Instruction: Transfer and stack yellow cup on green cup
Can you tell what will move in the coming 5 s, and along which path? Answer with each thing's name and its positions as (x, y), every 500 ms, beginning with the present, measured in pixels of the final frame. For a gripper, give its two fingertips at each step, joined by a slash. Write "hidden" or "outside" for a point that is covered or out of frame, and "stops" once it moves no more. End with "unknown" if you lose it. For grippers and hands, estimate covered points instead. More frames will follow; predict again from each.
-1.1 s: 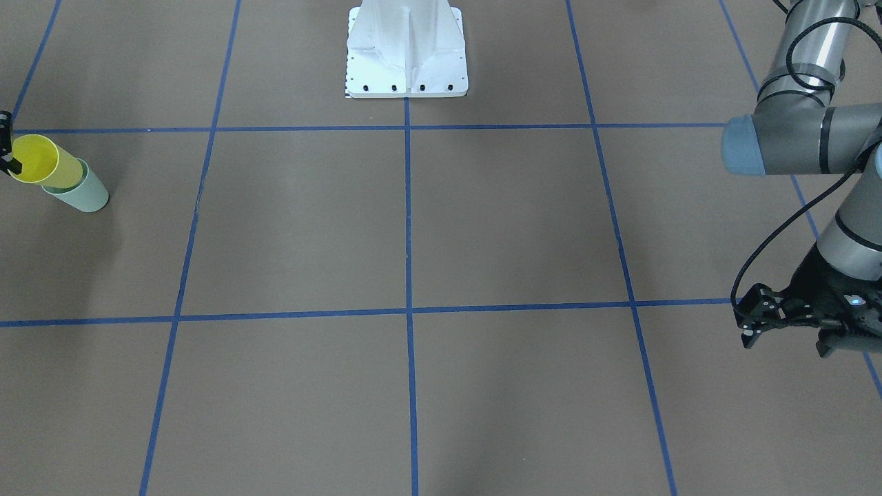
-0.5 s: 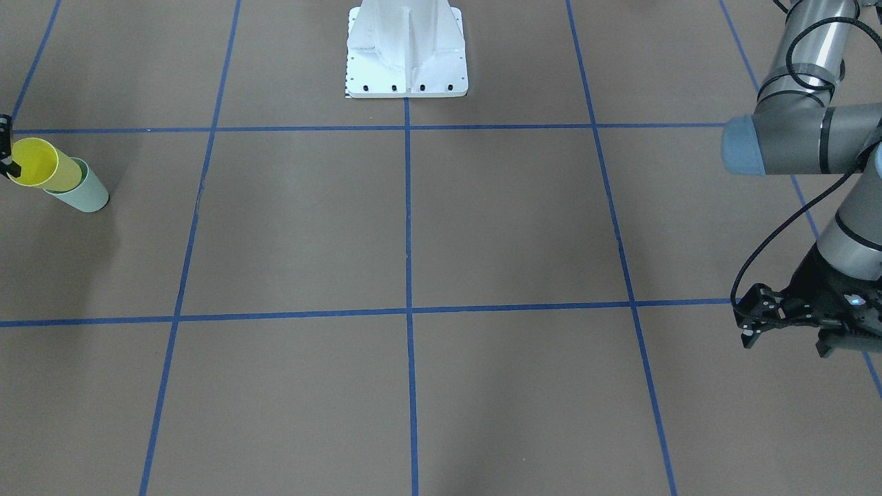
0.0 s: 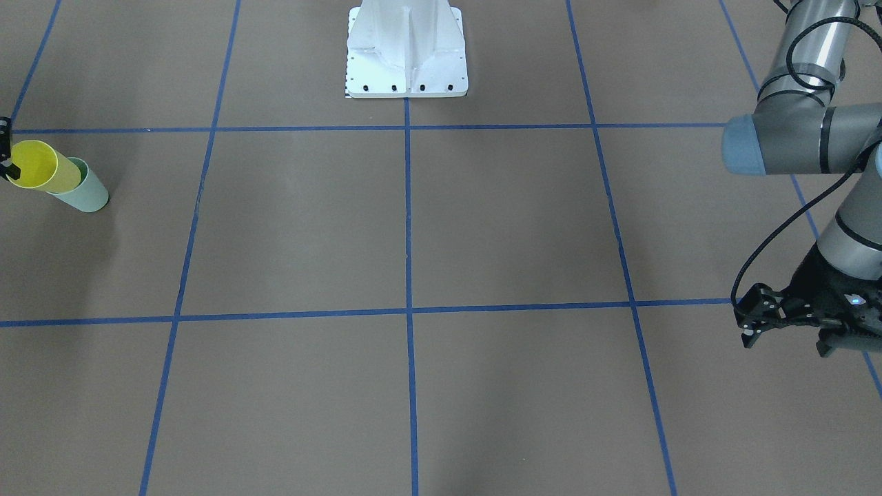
yellow cup: (46, 168) (54, 172) (63, 176) (72, 180) stops
robot's left gripper: (817, 352)/(748, 342) (818, 351)/(748, 342) (835, 353)/(763, 343) outside/(858, 327) outside outside outside outside outside outside outside
robot's right gripper: (14, 178)/(11, 179) (28, 171)/outside (32, 164)/outside (7, 172)/outside outside outside outside outside outside outside outside

